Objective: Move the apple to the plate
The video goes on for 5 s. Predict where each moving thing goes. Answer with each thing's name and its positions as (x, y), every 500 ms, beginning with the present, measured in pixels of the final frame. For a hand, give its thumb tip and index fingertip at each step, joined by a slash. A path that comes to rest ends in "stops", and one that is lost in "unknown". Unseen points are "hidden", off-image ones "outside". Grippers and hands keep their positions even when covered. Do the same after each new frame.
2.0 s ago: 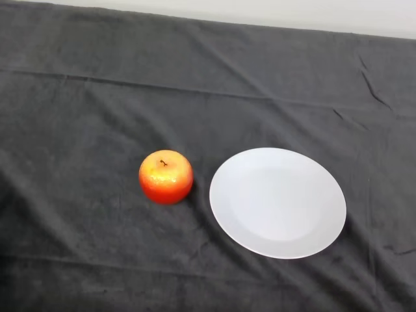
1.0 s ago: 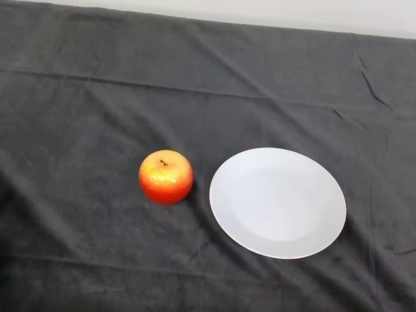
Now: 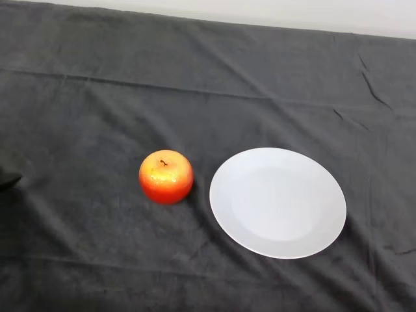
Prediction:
red and yellow apple: (166, 177) (166, 177) (166, 177) (166, 177) (173, 174) (173, 175) (181, 183) (183, 169) (205, 163) (241, 155) (271, 189)
black robot hand: (20, 176)/(0, 65) (45, 158)/(0, 42) (109, 152)/(3, 34) (145, 177)/(65, 54) (184, 205)/(130, 80) (198, 227)/(161, 101) (197, 215)/(196, 148) (198, 202)/(198, 135) (221, 196)/(221, 127) (254, 190)/(261, 118) (279, 226)/(295, 157)

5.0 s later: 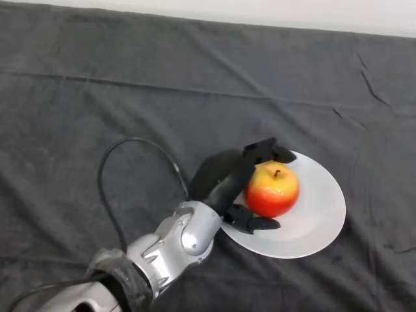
red and yellow apple: (271, 189) (278, 198) (273, 195) (265, 194) (267, 194) stops
black robot hand: (279, 226)/(295, 157) (284, 235)/(305, 168) (272, 231)/(287, 101) (226, 175)/(208, 33) (148, 144)/(76, 0) (66, 115)/(0, 0) outside outside outside outside outside

